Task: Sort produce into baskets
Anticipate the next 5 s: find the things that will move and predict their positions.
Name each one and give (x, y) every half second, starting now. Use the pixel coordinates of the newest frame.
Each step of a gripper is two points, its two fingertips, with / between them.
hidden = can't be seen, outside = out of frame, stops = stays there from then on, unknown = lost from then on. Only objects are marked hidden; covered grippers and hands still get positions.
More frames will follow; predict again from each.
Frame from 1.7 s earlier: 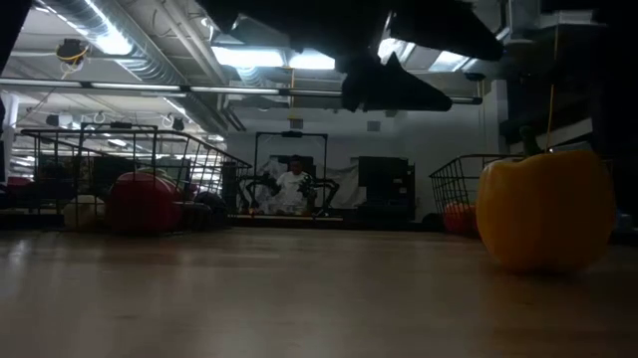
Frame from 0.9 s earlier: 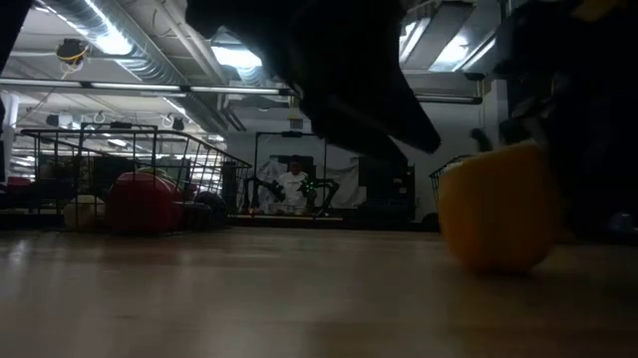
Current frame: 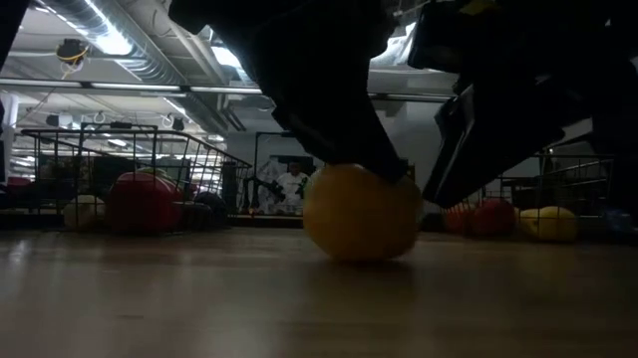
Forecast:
yellow bell pepper: (362, 211) (352, 209) (341, 208) (330, 207) (317, 209) (309, 210) (298, 210) (287, 208) (283, 207) (272, 209) (272, 183)
robot's left gripper: (378, 185)/(394, 178) (348, 224)/(355, 234) (355, 194)/(362, 194) (333, 128)/(349, 95) (261, 163)/(316, 128) (270, 184)/(335, 150) (272, 200)/(340, 168) (263, 202)/(324, 175) (266, 208)/(328, 182) (260, 208)/(311, 191) (253, 208)/(293, 198)
robot's right gripper: (435, 200)/(425, 198) (437, 201)/(426, 199) (432, 197)/(422, 196) (422, 188)/(414, 189) (406, 179)/(403, 180) (371, 175)/(378, 173) (348, 218)/(359, 212) (339, 210)/(353, 208) (332, 202)/(347, 203) (339, 202)/(353, 202) (386, 158)/(392, 160)

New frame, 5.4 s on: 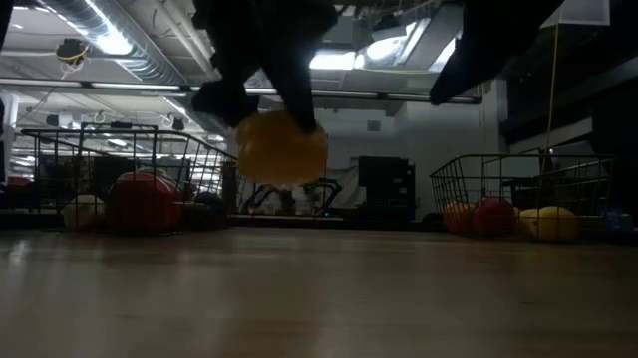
yellow bell pepper: (282, 148) (236, 143) (199, 143) (203, 164) (204, 164) (213, 163) (217, 160) (217, 160) (217, 160) (215, 164) (206, 179)
robot's left gripper: (269, 159)/(307, 139) (227, 98)/(256, 96) (189, 140)/(220, 147) (190, 160)/(223, 165) (189, 160)/(221, 166) (204, 158)/(238, 159) (206, 158)/(240, 158) (206, 158)/(240, 158) (206, 158)/(240, 158) (205, 158)/(239, 159) (196, 164)/(233, 168)
robot's right gripper: (429, 101)/(430, 109) (442, 74)/(443, 84) (441, 73)/(442, 83) (441, 72)/(442, 83) (454, 51)/(450, 66) (490, 64)/(480, 82) (492, 120)/(480, 139) (510, 135)/(493, 152) (512, 139)/(497, 155) stops

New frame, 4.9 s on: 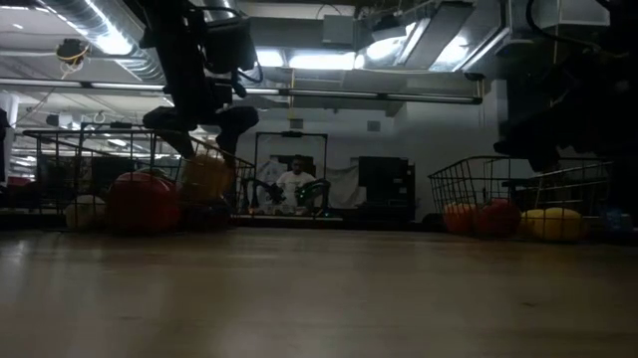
robot's left gripper: (196, 164)/(230, 168) (224, 151)/(263, 142) (248, 51)/(269, 36) (223, 46)/(238, 24) (206, 64)/(210, 32) (193, 81)/(187, 50) (178, 79)/(169, 56) (175, 89)/(172, 81) (174, 95)/(174, 95) (173, 100)/(172, 98) (173, 100)/(172, 98)

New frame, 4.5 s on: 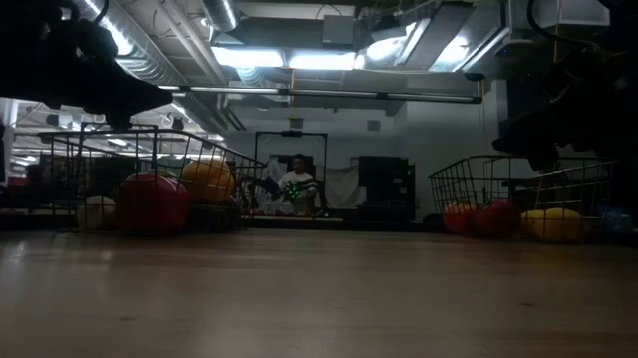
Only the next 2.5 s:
robot's right gripper: (510, 134)/(494, 150) (510, 133)/(494, 150) (517, 86)/(499, 107) stops

